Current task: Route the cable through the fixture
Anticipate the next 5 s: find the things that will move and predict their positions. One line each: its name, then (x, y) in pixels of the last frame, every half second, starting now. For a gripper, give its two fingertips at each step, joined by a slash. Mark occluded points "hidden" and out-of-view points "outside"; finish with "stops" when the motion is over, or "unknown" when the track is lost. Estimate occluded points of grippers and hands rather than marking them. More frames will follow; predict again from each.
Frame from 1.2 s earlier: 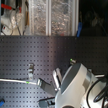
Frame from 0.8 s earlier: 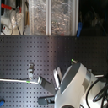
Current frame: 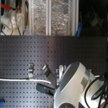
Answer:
white cable with green marker: (53, 82) (53, 79) (52, 76) (52, 75) (52, 75) (53, 75) (53, 75) (53, 75) (53, 75) (53, 74) (53, 74)
robot's right gripper: (61, 84)/(61, 83) (58, 81)/(58, 80) (53, 76)/(53, 75) (53, 75)/(54, 74) (53, 76)/(53, 75) (53, 76)/(53, 75) (53, 75)/(53, 74) (53, 76)/(53, 75) (51, 76)/(51, 75) (52, 71)/(52, 70) (51, 72)/(51, 71)

